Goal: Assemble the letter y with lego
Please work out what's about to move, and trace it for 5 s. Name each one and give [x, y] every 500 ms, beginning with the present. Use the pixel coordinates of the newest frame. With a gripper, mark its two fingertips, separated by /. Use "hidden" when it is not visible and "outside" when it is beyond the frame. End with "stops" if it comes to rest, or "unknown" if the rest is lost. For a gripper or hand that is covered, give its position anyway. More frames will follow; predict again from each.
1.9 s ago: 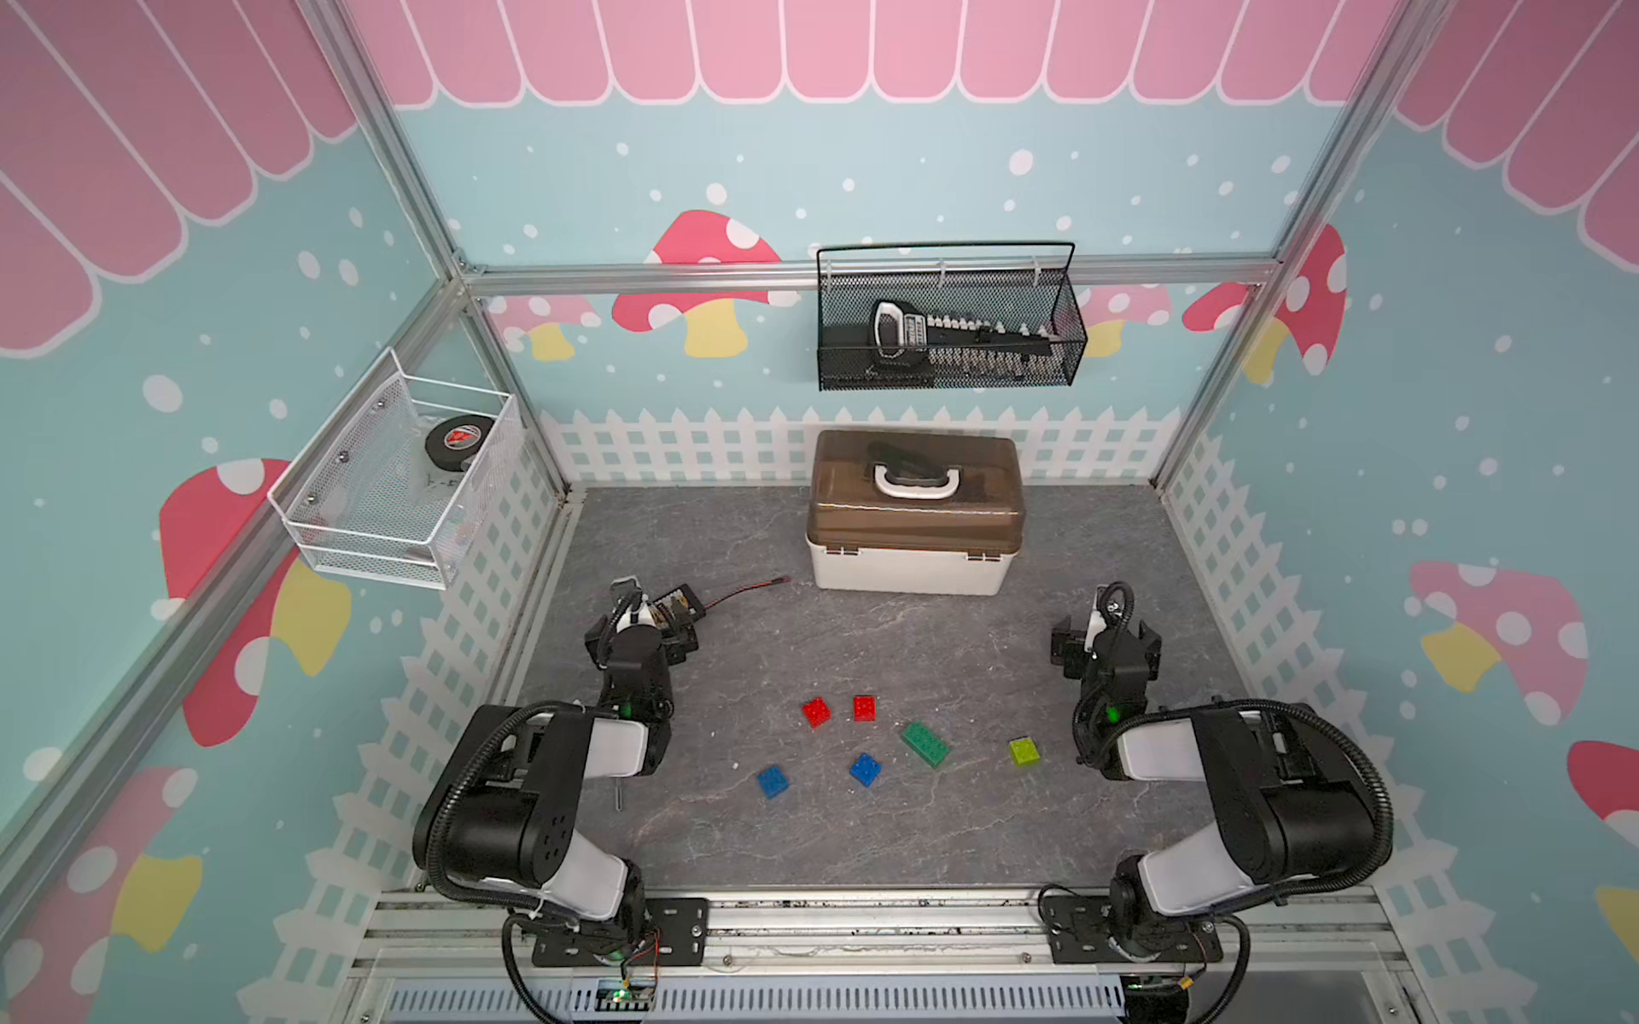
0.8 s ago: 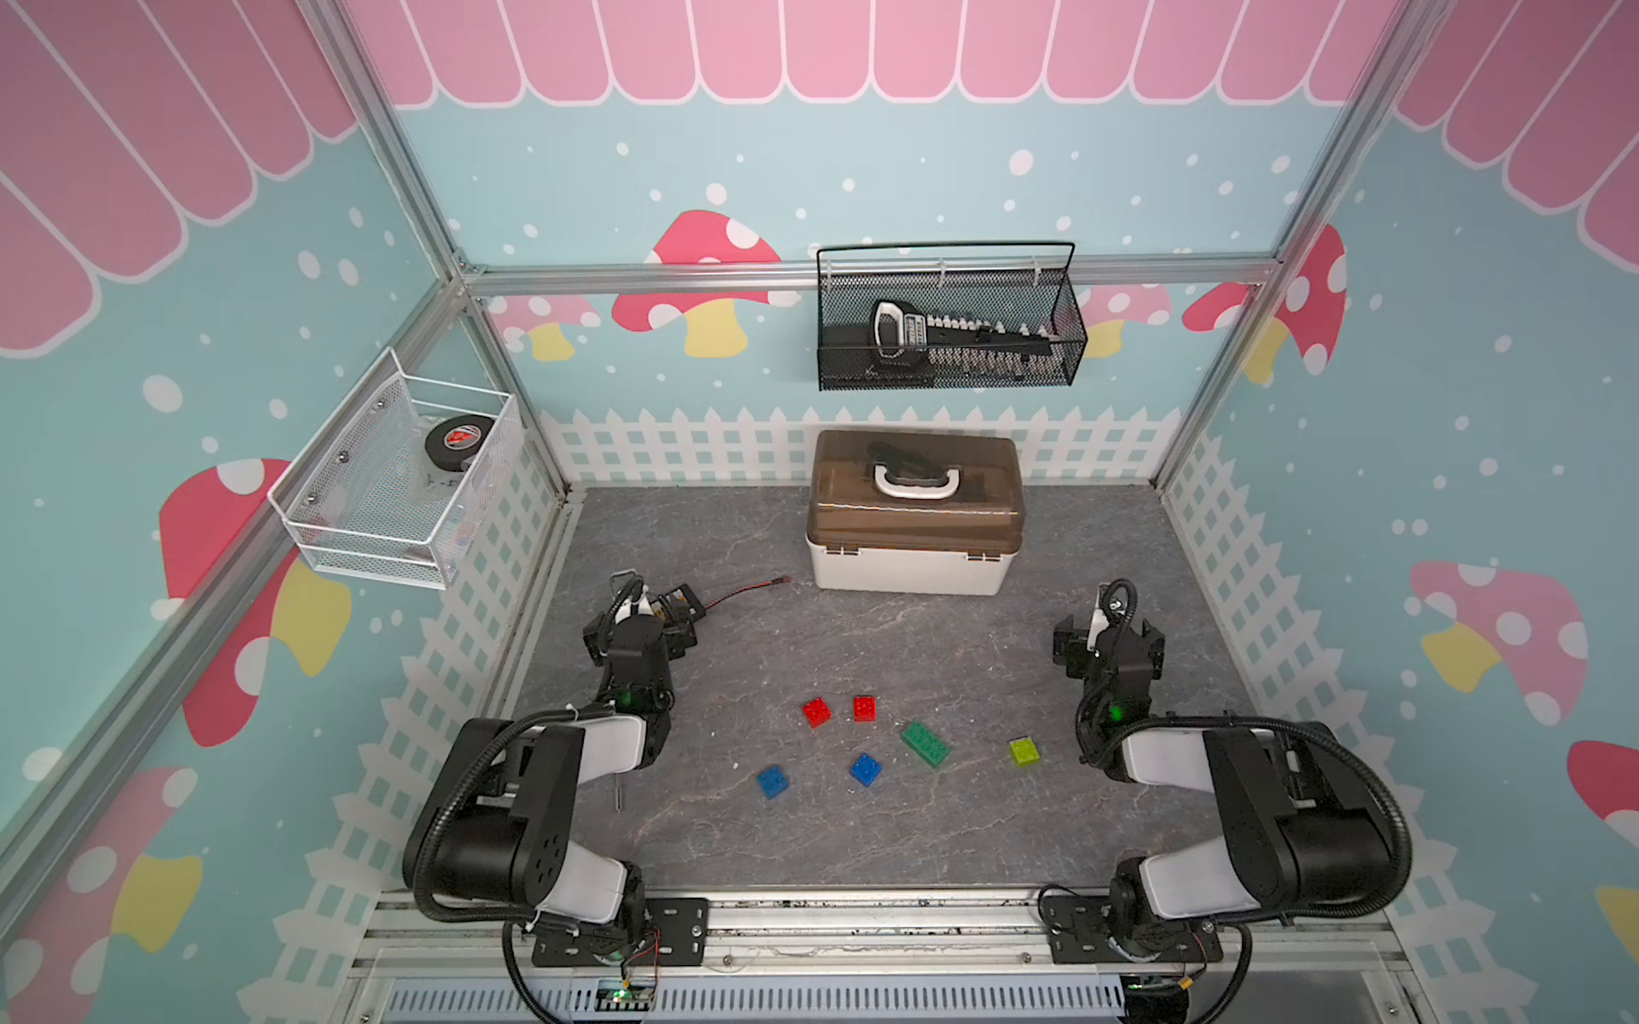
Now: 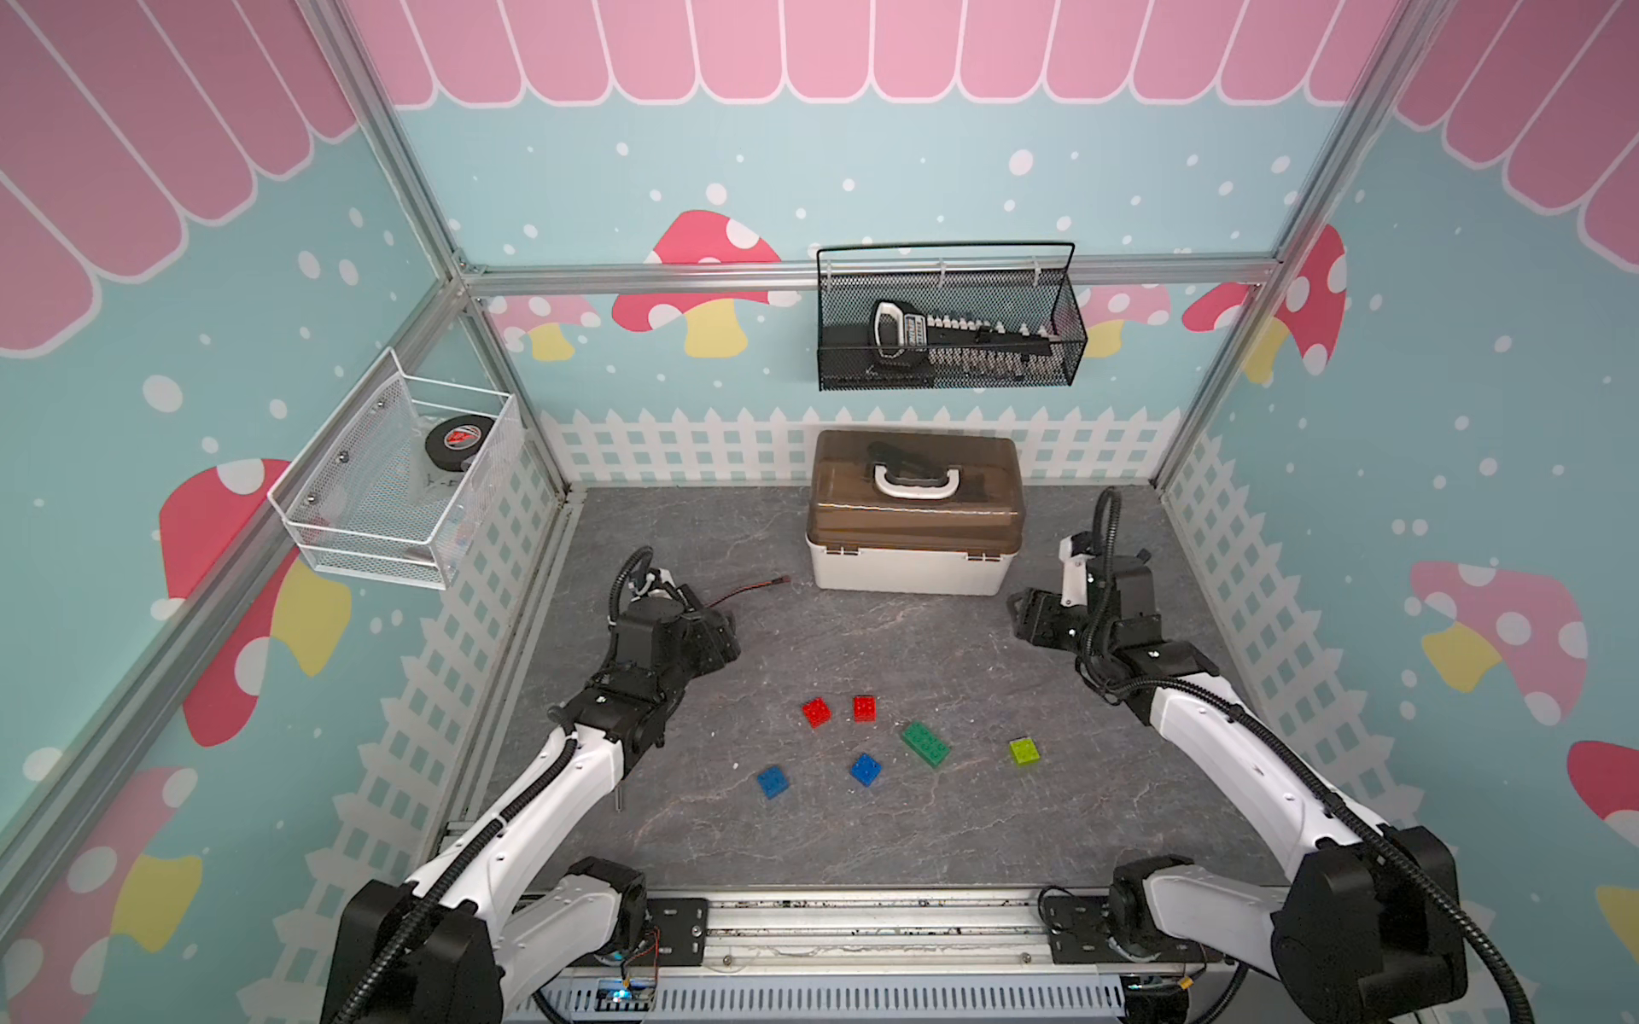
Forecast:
robot's left gripper: [682, 634]/[730, 616] [730, 749]/[758, 739] [725, 787]/[754, 773] [723, 792]/[754, 776] [727, 776]/[757, 760] [734, 750]/[765, 733] [775, 692]/[797, 682] [797, 699]/[814, 692] [789, 714]/[806, 708] stops
robot's right gripper: [1010, 600]/[1050, 608] [917, 714]/[948, 701] [866, 785]/[892, 755] [861, 789]/[881, 763] [860, 779]/[878, 758] [863, 774]/[875, 759] [882, 748]/[896, 735] [886, 742]/[900, 730] [867, 743]/[881, 731] [855, 745]/[868, 734] [866, 715]/[881, 705]

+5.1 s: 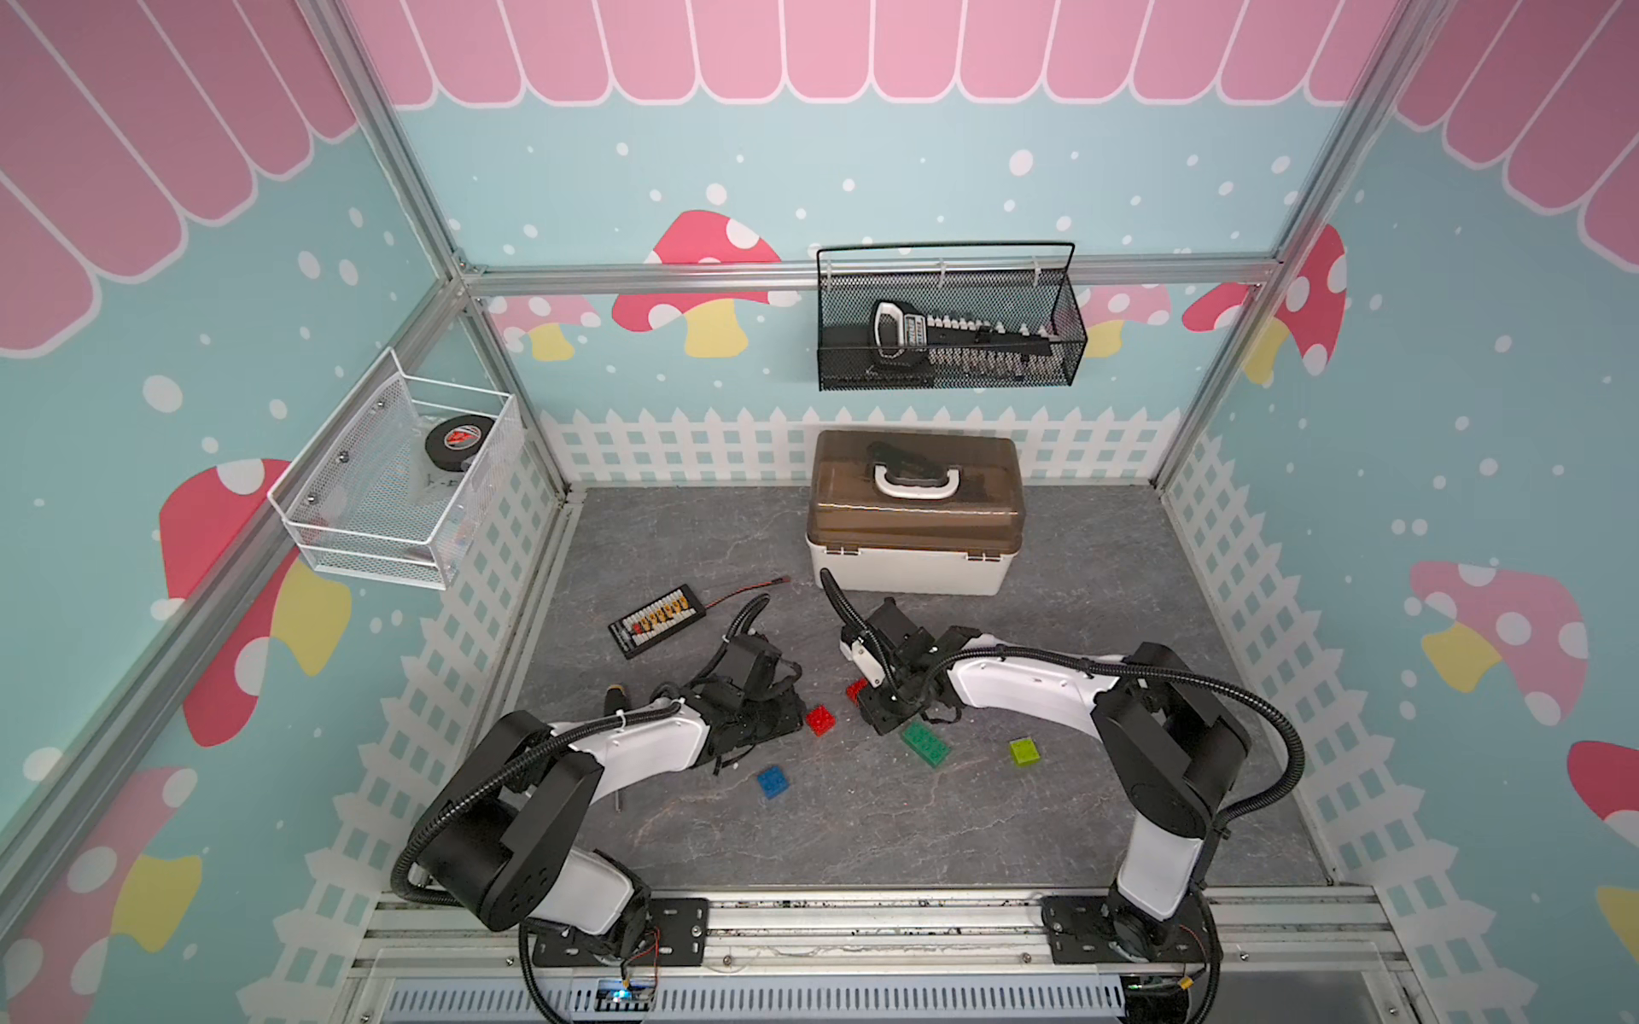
robot's left gripper: [789, 714]/[806, 709] [797, 727]/[813, 722] [763, 744]/[786, 736] [732, 766]/[760, 753] [731, 771]/[760, 756] [731, 773]/[760, 758] [731, 773]/[760, 759] [731, 775]/[760, 761] [732, 772]/[761, 757] stops
robot's right gripper: [866, 715]/[881, 705] [860, 719]/[874, 708] [843, 716]/[853, 701] [847, 728]/[853, 710] [838, 728]/[843, 710] [839, 728]/[844, 710] [841, 735]/[845, 716] [839, 731]/[842, 713] [836, 729]/[841, 711] [808, 713]/[817, 690] [820, 701]/[833, 676]

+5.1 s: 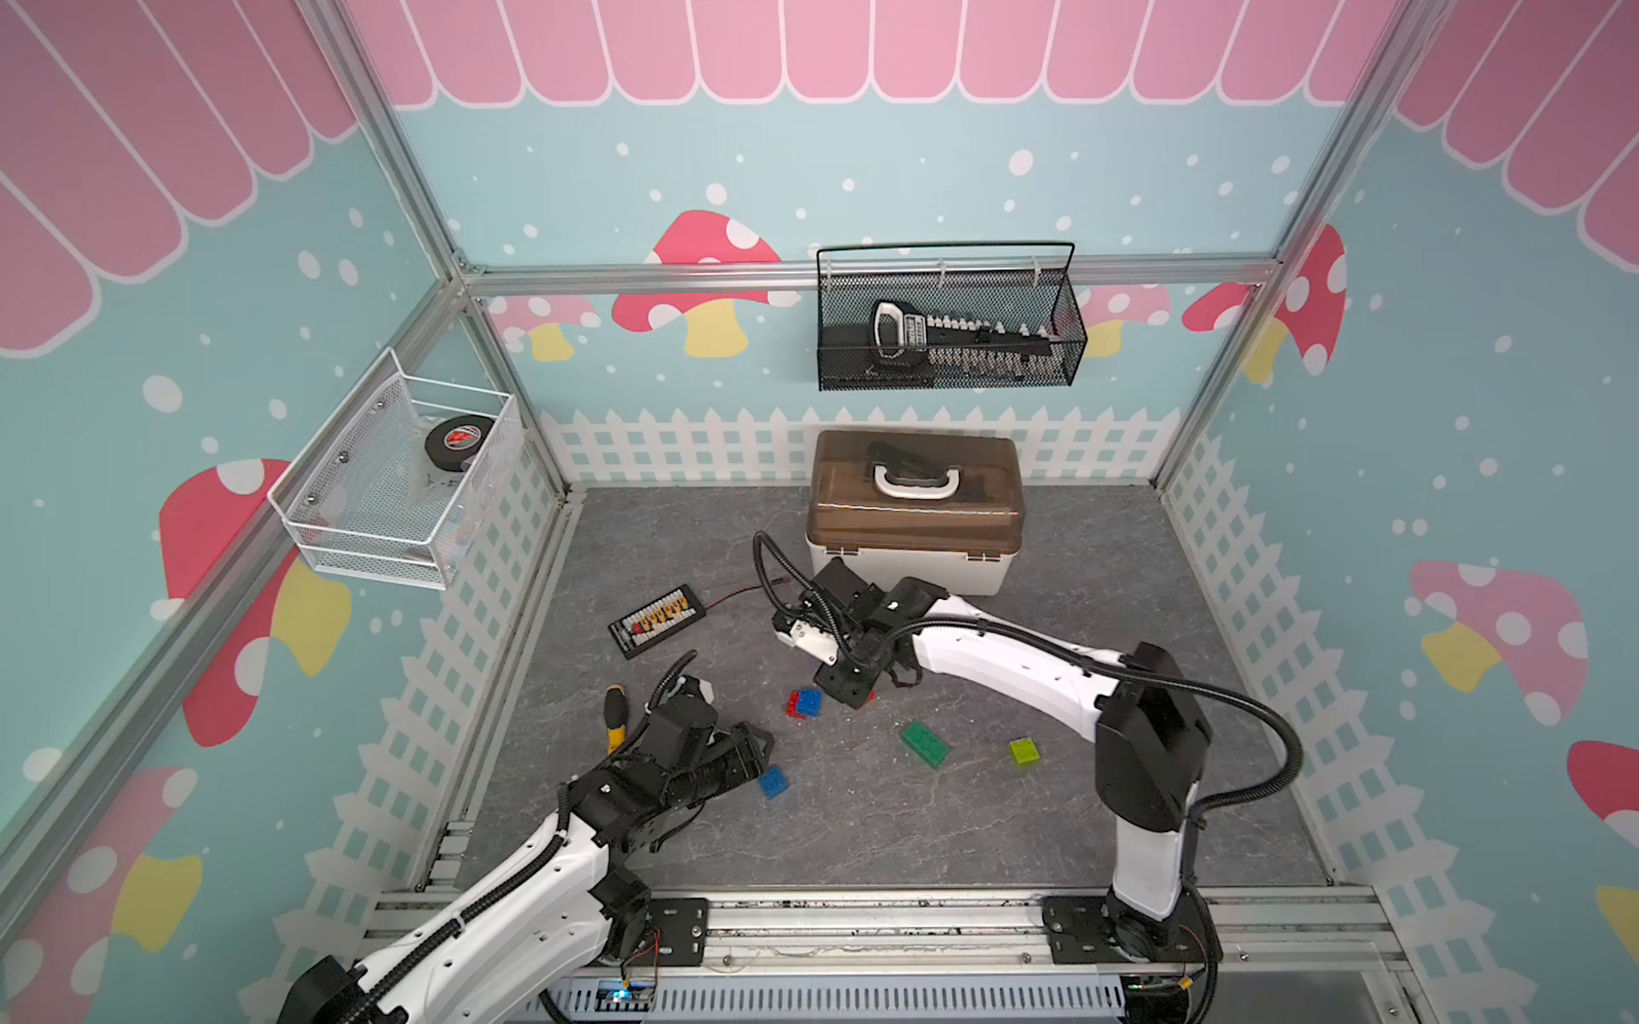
robot's left gripper: [736, 758]/[772, 741] [788, 737]/[828, 729] [833, 744]/[874, 741] [835, 744]/[875, 741] [836, 743]/[876, 740] [832, 745]/[871, 742] [817, 755]/[856, 750] stops
robot's right gripper: [830, 690]/[844, 665] [935, 695]/[962, 679] [1005, 742]/[1045, 737] [1004, 756]/[1039, 754] [1001, 757]/[1028, 756] [1003, 754]/[1023, 752] [935, 716]/[952, 707] [911, 728]/[925, 715] stops

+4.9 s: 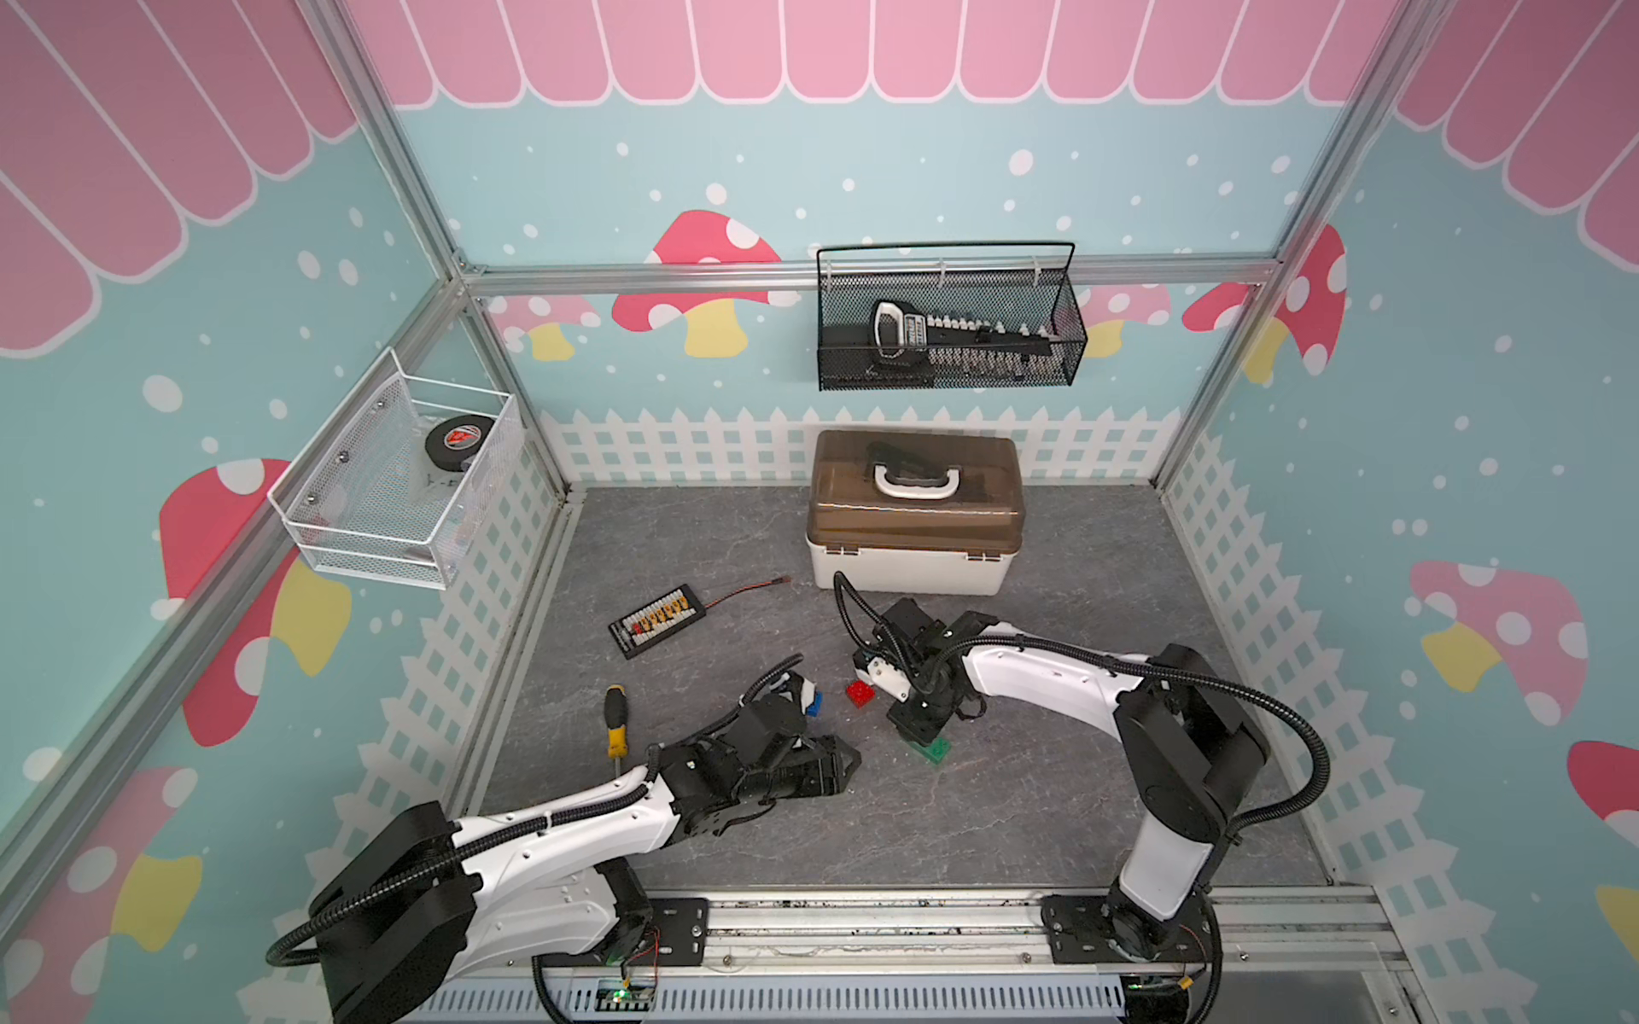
robot's left gripper: [822, 763]/[859, 760] [820, 762]/[858, 759] [819, 762]/[857, 758] [817, 762]/[855, 758] [804, 753]/[843, 747] [769, 741]/[810, 729] stops
robot's right gripper: [906, 735]/[918, 720] [906, 735]/[917, 720] [904, 700]/[917, 686] [900, 704]/[916, 688] [893, 689]/[914, 671] [848, 683]/[871, 665] [847, 698]/[870, 681] stops

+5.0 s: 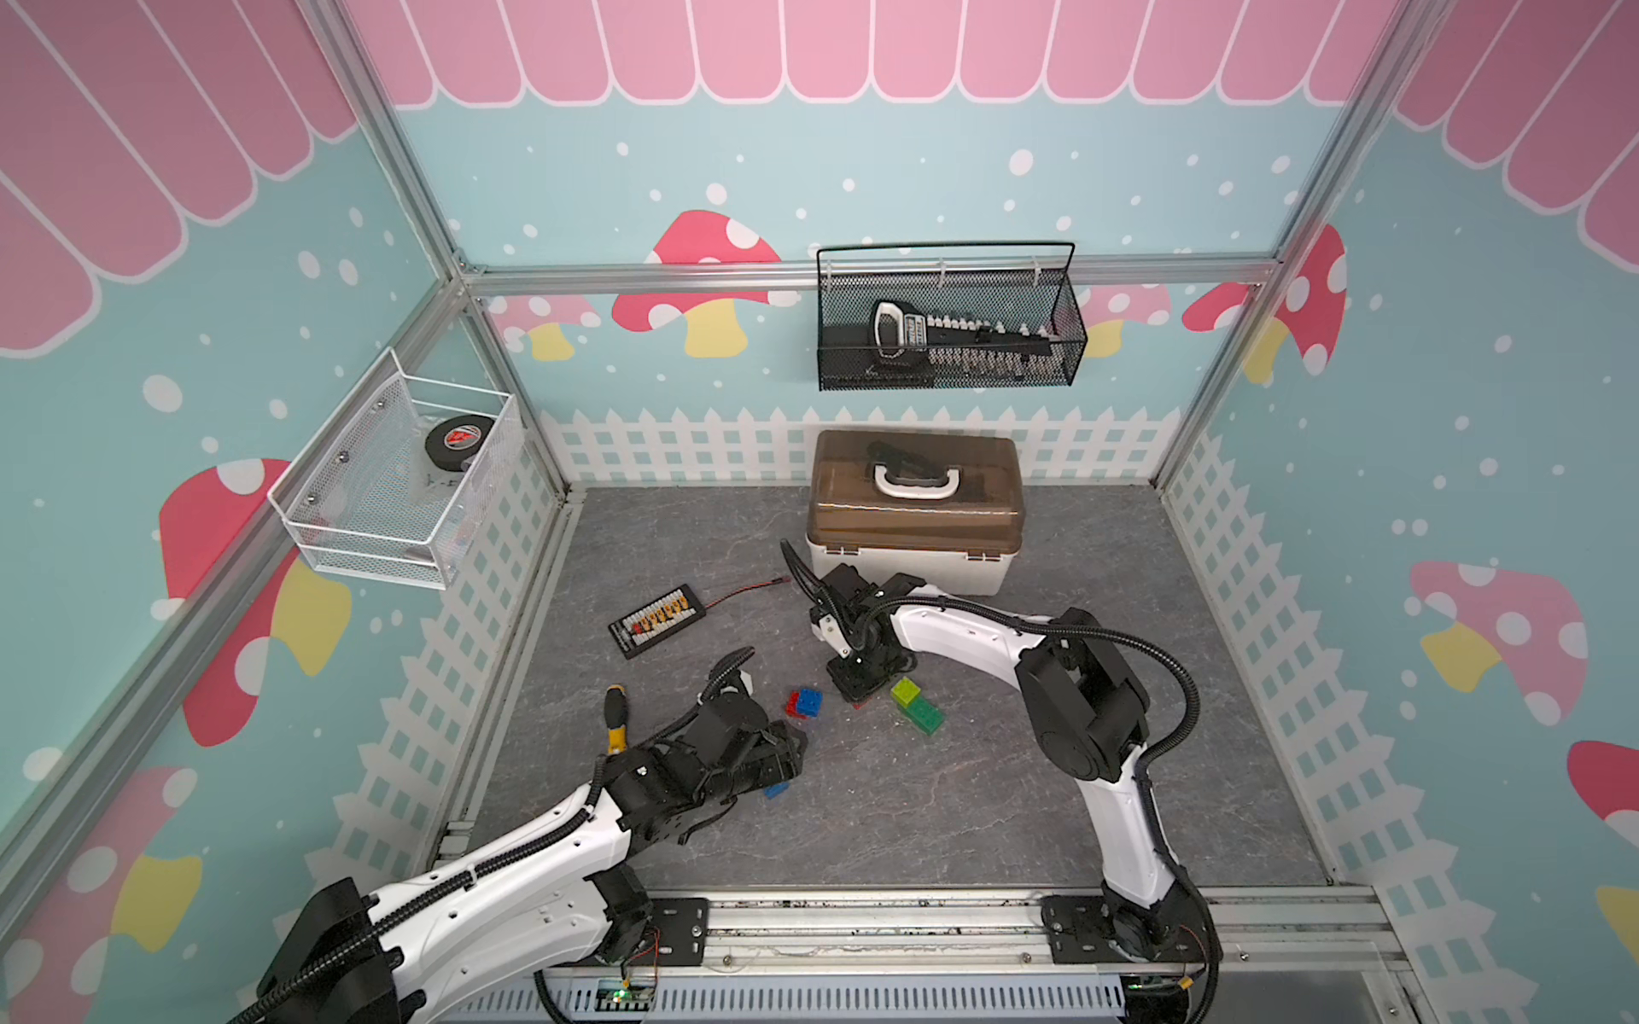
robot's left gripper: [765, 752]/[805, 740] [779, 757]/[819, 747] [820, 752]/[860, 749] stops
robot's right gripper: [848, 696]/[862, 686] [871, 682]/[885, 669] [949, 726]/[962, 713] [940, 727]/[952, 714] stops

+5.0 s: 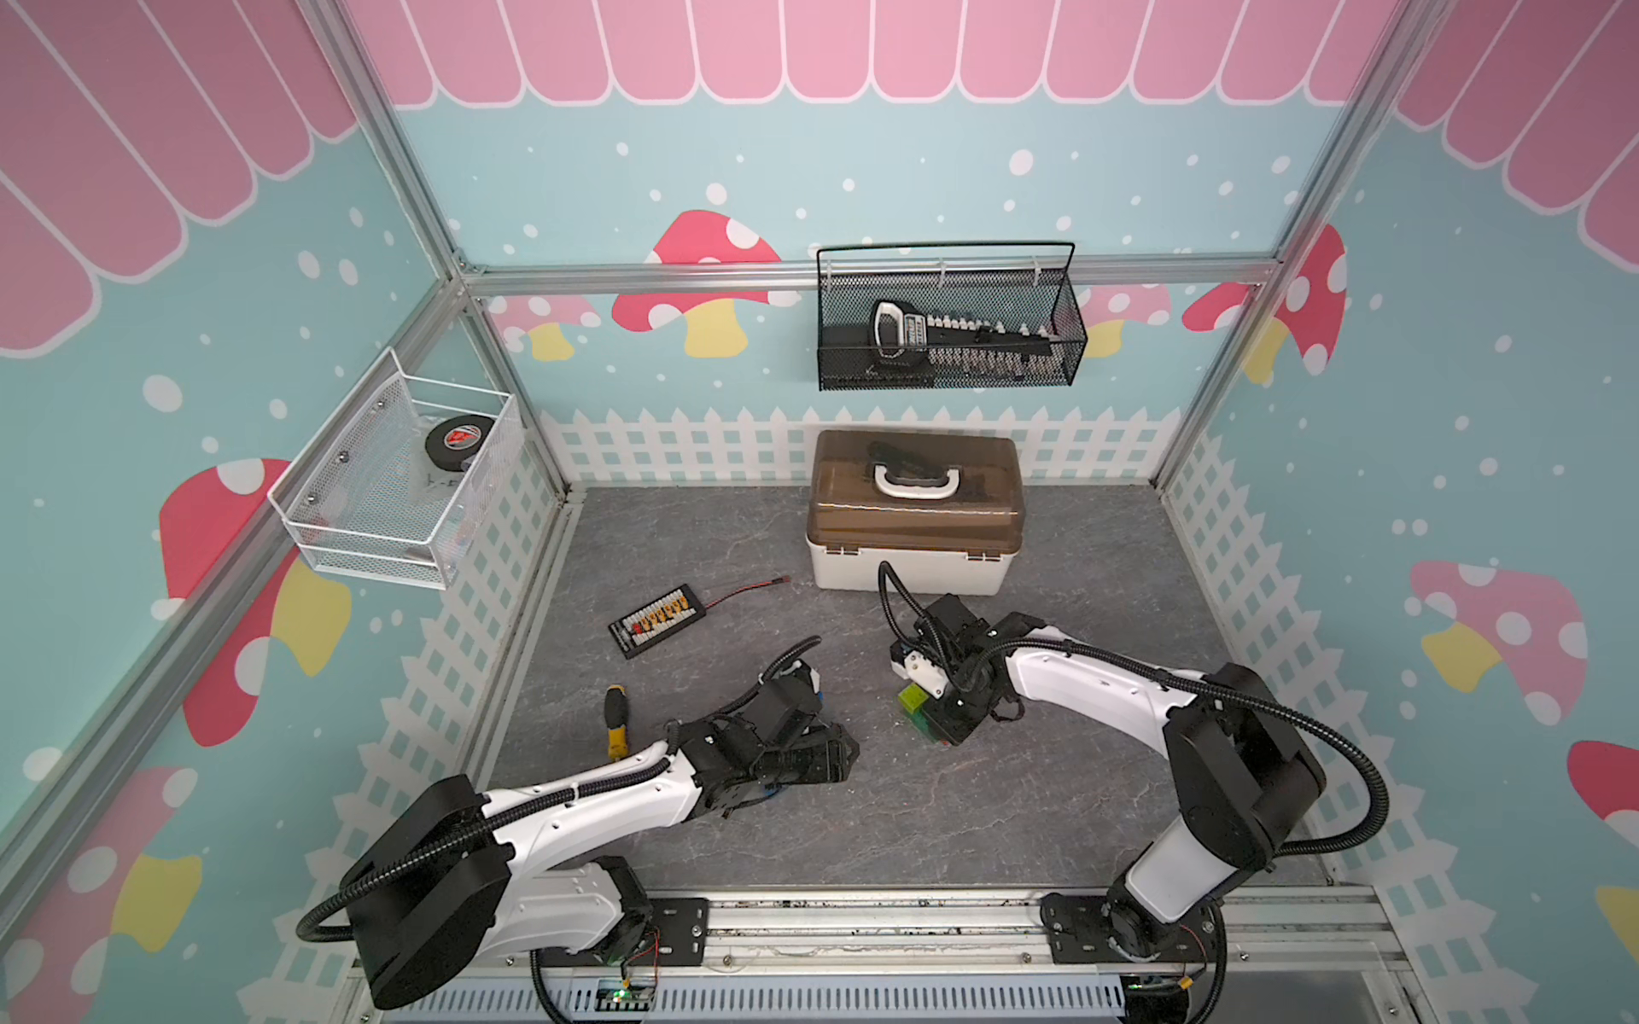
robot's left gripper: [817, 753]/[857, 751] [819, 753]/[859, 751] [819, 753]/[859, 751] [819, 753]/[859, 751] [818, 753]/[858, 751] [812, 751]/[853, 749] [768, 750]/[813, 742] [732, 795]/[779, 777] [753, 786]/[787, 774] [808, 762]/[828, 757] [856, 757]/[876, 756]
robot's right gripper: [935, 733]/[948, 720] [941, 734]/[955, 722] [937, 733]/[951, 721] [935, 733]/[949, 721] [935, 733]/[949, 721] [926, 717]/[944, 702] [919, 708]/[942, 691] [922, 686]/[946, 669] [932, 688]/[956, 672] stops

